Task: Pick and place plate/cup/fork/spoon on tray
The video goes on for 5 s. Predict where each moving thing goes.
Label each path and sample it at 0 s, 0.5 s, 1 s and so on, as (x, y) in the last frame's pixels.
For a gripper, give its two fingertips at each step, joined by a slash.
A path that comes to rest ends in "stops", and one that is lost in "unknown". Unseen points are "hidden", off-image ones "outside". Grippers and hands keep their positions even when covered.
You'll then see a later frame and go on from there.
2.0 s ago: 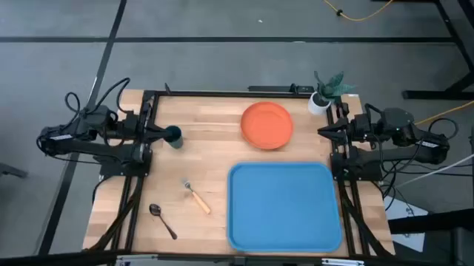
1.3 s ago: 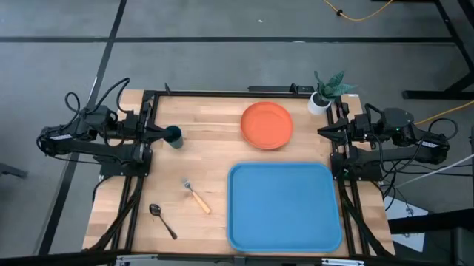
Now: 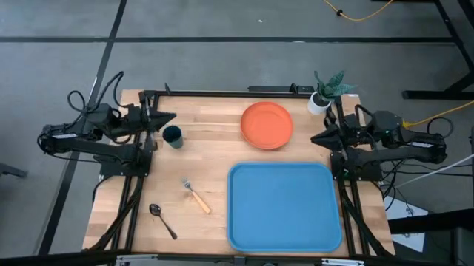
orange plate: (267, 126) (267, 126) (267, 126) (267, 126) (267, 126) (267, 126) (267, 126) (267, 125) (270, 130) (279, 158) (293, 185)
robot's left gripper: (179, 114)/(179, 114) (206, 125)/(206, 125) stops
robot's right gripper: (311, 141)/(310, 139) (273, 140)/(273, 139) (268, 142)/(268, 140) (270, 145)/(270, 144) (267, 145)/(267, 144) (267, 147)/(267, 145) (268, 153)/(268, 147) (268, 149)/(268, 147) (266, 151)/(266, 151) (279, 185)/(279, 185) (287, 211)/(287, 211)

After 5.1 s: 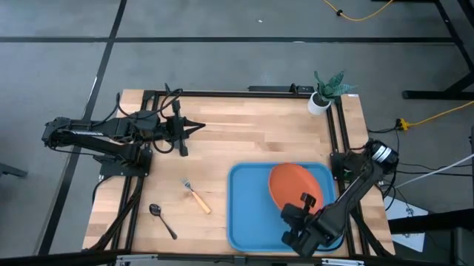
orange plate: (295, 190) (293, 203) (296, 199) stops
robot's left gripper: (206, 124)/(206, 124) (206, 124)/(206, 124) (206, 124)/(206, 124) (206, 124)/(206, 124) (206, 124)/(206, 124) (206, 124)/(206, 124) (200, 119)/(200, 119) (191, 111)/(191, 111) (191, 113)/(191, 113) (189, 119)/(189, 119) (188, 119)/(188, 119)
robot's right gripper: (288, 215)/(288, 215) (283, 232)/(284, 230) (287, 229)/(289, 225) (259, 195)/(262, 191) (225, 164)/(227, 161) (239, 139)/(240, 136) (268, 127)/(269, 123) (285, 143)/(287, 140) (292, 164)/(291, 160) (298, 164)/(297, 160) (299, 164)/(297, 160)

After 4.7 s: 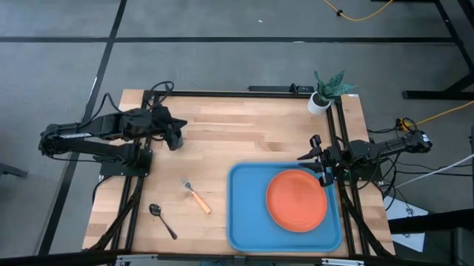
robot's left gripper: (188, 122)/(188, 122) (188, 118)/(188, 118) (193, 112)/(193, 112) (188, 126)/(188, 126) (177, 130)/(177, 130) (178, 130)/(179, 132) (181, 135)/(182, 137) (190, 136)/(192, 140) (176, 132)/(182, 136) (174, 137)/(180, 141) (178, 138)/(184, 142)

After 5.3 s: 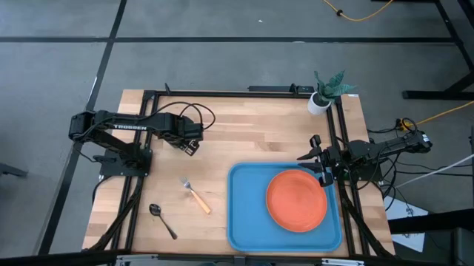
dark green cup: (173, 137) (173, 137) (173, 137) (175, 137) (179, 137) (201, 147) (229, 167) (251, 183) (249, 186) stops
robot's left gripper: (178, 137)/(184, 141) (178, 135)/(183, 140) (178, 135)/(183, 140) (178, 136)/(183, 140) (180, 140)/(180, 141) (218, 145)/(218, 145) (244, 180)/(244, 180) (248, 190)/(248, 190) stops

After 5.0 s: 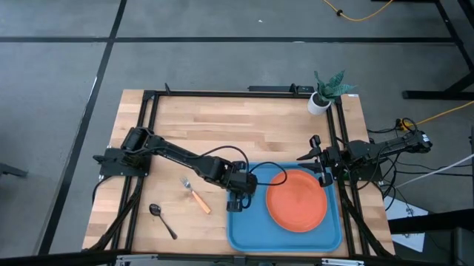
robot's left gripper: (246, 189)/(246, 193) (246, 188)/(246, 192) (249, 187)/(248, 192) (225, 176)/(225, 181) (207, 170)/(206, 175) (203, 184)/(202, 190) (200, 185)/(199, 190) (200, 186)/(200, 191) (205, 189)/(204, 194) (197, 190)/(197, 194) (201, 199)/(201, 204)

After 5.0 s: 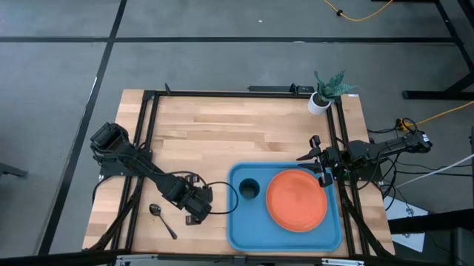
robot's left gripper: (201, 199)/(201, 204) (198, 202)/(201, 205) (198, 203)/(202, 204) (196, 201)/(200, 200) (184, 217)/(188, 218) (160, 229)/(165, 230) (150, 226)/(154, 226) (152, 218)/(154, 218) (153, 221)/(153, 221) (157, 221)/(157, 221) (166, 207)/(166, 207)

